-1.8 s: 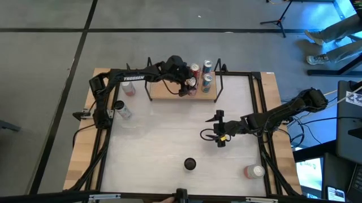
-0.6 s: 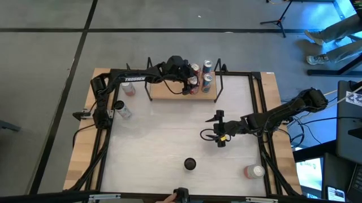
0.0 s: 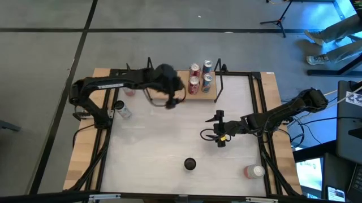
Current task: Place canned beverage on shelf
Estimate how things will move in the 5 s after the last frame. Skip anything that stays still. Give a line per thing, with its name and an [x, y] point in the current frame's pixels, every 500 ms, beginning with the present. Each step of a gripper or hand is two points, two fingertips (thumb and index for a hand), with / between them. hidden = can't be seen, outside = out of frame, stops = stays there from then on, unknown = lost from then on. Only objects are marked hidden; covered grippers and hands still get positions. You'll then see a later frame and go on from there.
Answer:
silver can with black top: [123, 109] [123, 109] [123, 109] [123, 109] [123, 109] [123, 110] [124, 110] [124, 110] [134, 110] [149, 111] [167, 98]
robot's left gripper: [186, 88]/[185, 102] [153, 93]/[156, 107] [140, 84]/[146, 96] [119, 91]/[130, 98] [118, 98]/[128, 105] [115, 102]/[125, 110] [119, 106]/[127, 114] [123, 106]/[128, 112] [127, 106]/[132, 112] [144, 106]/[148, 114] [161, 91]/[165, 99]

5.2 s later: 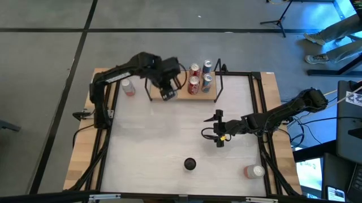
silver can with black top: [170, 88] [172, 74] [175, 72] [179, 70] [180, 70] stops
human hand: outside outside outside [152, 196]/[149, 189] [153, 194]/[150, 186] [155, 192]/[152, 184] [156, 192]/[153, 183] [157, 191]/[154, 183] [157, 190]/[154, 182] [158, 191]/[156, 183] [159, 192]/[156, 184]
robot's left gripper: [164, 82]/[169, 90] [167, 69]/[171, 76] [173, 66]/[177, 73] [174, 66]/[177, 73] [176, 66]/[179, 73] [176, 65]/[180, 73] [178, 64]/[181, 72] [178, 66]/[181, 74] [178, 63]/[182, 71] stops

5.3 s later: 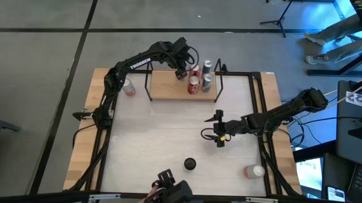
human hand: [159, 192]/[157, 185] [158, 191]/[156, 183] [158, 192]/[155, 184] [158, 193]/[156, 186] [158, 195]/[157, 189] [159, 196]/[159, 192] [158, 197]/[158, 192] outside outside outside outside
robot's left gripper: [180, 64]/[183, 72] [180, 65]/[184, 72] [180, 64]/[184, 72] [180, 64]/[184, 72] [181, 64]/[185, 72] [181, 65]/[185, 73] [180, 63]/[185, 74] [177, 54]/[183, 66] [179, 87]/[180, 101] [187, 127]/[183, 141] [187, 144]/[182, 159]
robot's right gripper: [204, 135]/[204, 122] [204, 135]/[204, 122] [204, 135]/[204, 122] [205, 135]/[204, 123] [205, 135]/[204, 123] [205, 135]/[204, 123] [205, 135]/[204, 123] [205, 135]/[204, 123] [205, 135]/[204, 123] [204, 137]/[204, 125] [201, 145]/[200, 132]

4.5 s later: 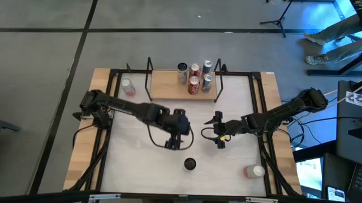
silver can with black top: [189, 165] [189, 165] [189, 165] [190, 166] [190, 165] [190, 164] [186, 159] [182, 148] [179, 137] [179, 133] [181, 134]
robot's left gripper: [187, 127]/[183, 141] [187, 144]/[182, 159] [193, 154]/[187, 169] [194, 156]/[188, 170] [196, 159]/[189, 173] [196, 160]/[190, 170] [188, 146]/[184, 156] [181, 105]/[178, 115] [181, 122]/[177, 131] [185, 128]/[181, 136] [186, 127]/[182, 137]
robot's right gripper: [204, 137]/[204, 125] [201, 145]/[200, 132] [198, 145]/[197, 134] [198, 144]/[197, 133] [198, 144]/[197, 133] [197, 144]/[197, 132] [197, 143]/[197, 132] stops

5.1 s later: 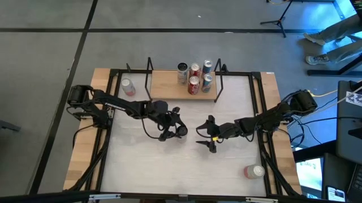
silver can with black top: [182, 134] [183, 131] [183, 131] [183, 131] [183, 131] [183, 131] [183, 130] [182, 128] [182, 125] [179, 104] [180, 90]
robot's left gripper: [186, 127]/[182, 137] [187, 124]/[184, 134] [188, 121]/[184, 135] [182, 114]/[179, 129] [171, 116]/[168, 130] [170, 125]/[164, 139] [172, 126]/[167, 140] [174, 127]/[170, 141] [168, 132]/[164, 146] [162, 126]/[160, 140] [162, 126]/[160, 140]
robot's right gripper: [196, 141]/[196, 129] [195, 141]/[195, 129] [195, 141]/[195, 129] [194, 138]/[196, 126] [194, 136]/[196, 124] [191, 136]/[194, 126] [179, 137]/[183, 126] [177, 135]/[180, 127] [177, 125]/[181, 117] [174, 103]/[179, 96] [173, 89]/[179, 84]

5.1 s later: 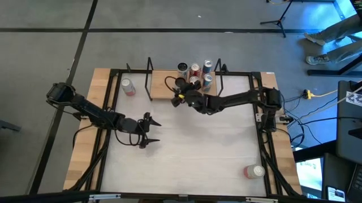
robot's left gripper: [162, 126]/[160, 140] [162, 126]/[161, 140] [163, 127]/[161, 141] [163, 127]/[161, 141] [163, 127]/[161, 141] [163, 127]/[161, 141] [163, 128]/[160, 142] [163, 128]/[160, 142] [163, 128]/[161, 142] [160, 119]/[161, 133] [131, 99]/[140, 110]
robot's right gripper: [174, 87]/[180, 83] [175, 87]/[181, 83] [175, 85]/[182, 80] [174, 85]/[182, 80] [174, 85]/[182, 80] [175, 85]/[183, 79] [171, 84]/[182, 77] [168, 79]/[179, 70] [168, 91]/[177, 78] [190, 120]/[195, 106] [198, 148]/[197, 133]

